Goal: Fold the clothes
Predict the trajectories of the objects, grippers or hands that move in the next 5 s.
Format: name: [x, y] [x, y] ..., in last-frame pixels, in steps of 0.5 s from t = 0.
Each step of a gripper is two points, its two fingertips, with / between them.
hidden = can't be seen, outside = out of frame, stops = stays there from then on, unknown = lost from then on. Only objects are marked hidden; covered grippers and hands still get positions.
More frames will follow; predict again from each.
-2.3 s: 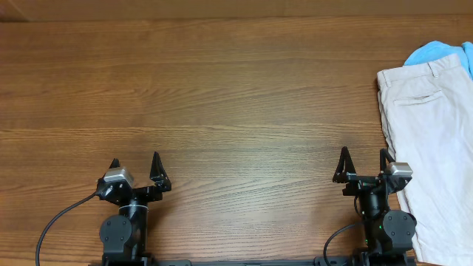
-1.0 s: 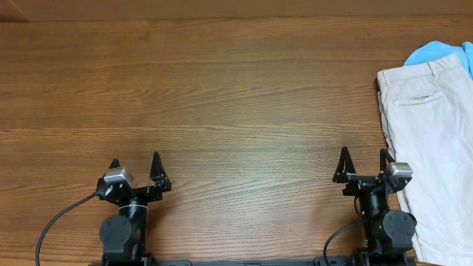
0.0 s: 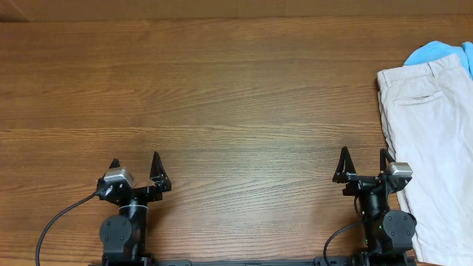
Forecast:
robot's right gripper: [344, 148]/[382, 150] [344, 148]/[382, 150] [344, 148]/[382, 150] [344, 148]/[382, 150] [344, 148]/[382, 150] [344, 148]/[382, 150] [344, 148]/[382, 150] [313, 167]/[330, 157] [333, 147]/[351, 134] [345, 70]/[384, 79] [364, 94]/[399, 92]

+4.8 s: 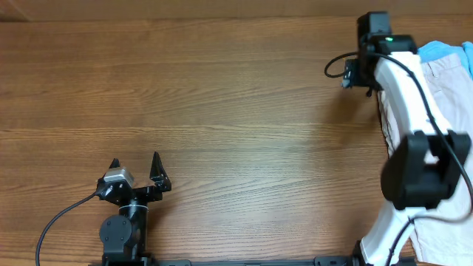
beige shorts: [437, 157] [437, 157] [437, 157] [437, 157] [437, 156] [437, 155] [413, 140] [358, 130] [292, 129] [248, 130] [236, 135]
robot's right gripper: [358, 84]/[395, 87] [370, 88]/[403, 85] [376, 88]/[404, 86] [382, 88]/[400, 88] [385, 79]/[397, 80] [390, 80]/[395, 81] [386, 46]/[393, 47] [266, 53]/[273, 54] [182, 92]/[189, 92] [161, 111]/[173, 109] [255, 66]/[297, 70]

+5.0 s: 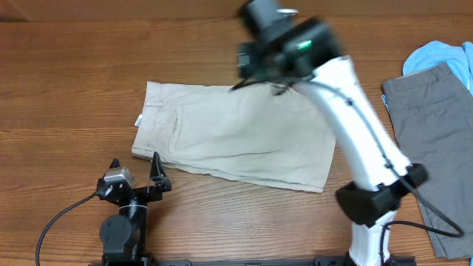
robot's left gripper: [119, 160]/[156, 153] [119, 160]/[156, 153] [119, 160]/[156, 153] [119, 160]/[156, 153] [119, 160]/[156, 153] [119, 160]/[156, 153] [127, 152]/[164, 151] [145, 130]/[184, 143] [159, 103]/[192, 102] [175, 122]/[179, 122] [176, 126]/[176, 126]
robot's right gripper: [255, 66]/[297, 70] [320, 106]/[337, 113] [311, 146]/[311, 146] [310, 132]/[313, 134] [284, 152]/[307, 166] [284, 112]/[316, 133] [292, 122]/[324, 139] [291, 117]/[323, 134] stops

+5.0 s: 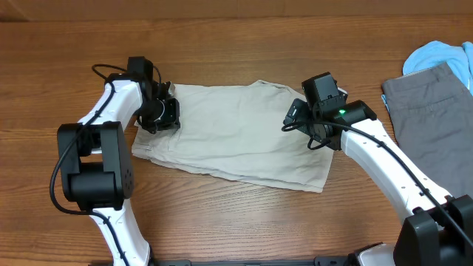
beige shorts: [236, 135] [190, 130] [182, 130] [179, 130] [179, 130] [185, 129] [202, 126] [219, 125] [235, 126] stops
robot's left gripper: [177, 126]/[177, 126] [125, 133]/[125, 133] [116, 137]/[116, 137] [121, 133]/[129, 126] [114, 136]/[141, 114] [112, 137]/[139, 115] [112, 138]/[139, 116] [108, 152]/[137, 131] [118, 154]/[144, 135] [130, 143]/[155, 128] [137, 137]/[159, 125]
robot's right gripper: [292, 117]/[324, 133] [292, 117]/[324, 133] [284, 113]/[314, 130] [265, 118]/[269, 119] [257, 130]/[257, 130] [260, 135]/[261, 135] [286, 124]/[286, 124] [305, 120]/[305, 120] [302, 108]/[318, 127] [300, 98]/[326, 115] [296, 102]/[323, 117]

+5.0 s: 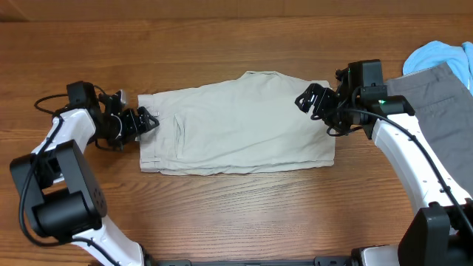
beige shorts: [238, 126] [243, 126] [220, 131] [198, 131] [201, 128] [220, 130] [229, 131] stops
robot's left gripper: [139, 135]/[160, 124] [166, 130]/[166, 130] [137, 137]/[138, 137] [104, 103]/[105, 103] [152, 95]/[153, 95] [206, 103]/[207, 104] [227, 98]/[228, 98] [236, 106]/[240, 106] [239, 106]/[264, 105] [201, 107]/[221, 103] [201, 102]/[201, 102]
robot's right gripper: [296, 102]/[323, 117] [296, 101]/[323, 116] [299, 101]/[328, 115] [302, 100]/[332, 114] [304, 102]/[333, 118] [307, 105]/[334, 122] [306, 105]/[331, 123] [306, 104]/[331, 122] [306, 104]/[331, 122] [295, 103]/[312, 113] [259, 101]/[262, 101]

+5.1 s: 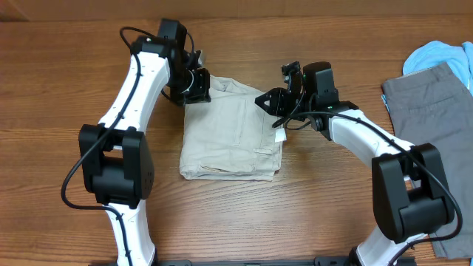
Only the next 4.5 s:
beige shorts: [232, 131] [232, 131] [231, 130] [230, 130] [230, 130] [233, 130] [241, 128] [247, 127] stops
robot's left gripper: [209, 100]/[209, 99] [220, 100]/[221, 100] [202, 106]/[203, 106] [183, 98]/[184, 98] [204, 154]/[204, 154] [195, 176]/[195, 176] [181, 151]/[193, 145] [185, 144]/[206, 132] [193, 141]/[214, 128] [206, 135]/[223, 122]
robot's right gripper: [256, 101]/[259, 101] [253, 107]/[257, 108] [269, 108]/[270, 108] [271, 103]/[272, 104] [249, 141]/[251, 142] [260, 156]/[260, 156] [264, 129]/[281, 143] [261, 116]/[283, 131] [278, 113]/[305, 125] [285, 113]/[314, 126]

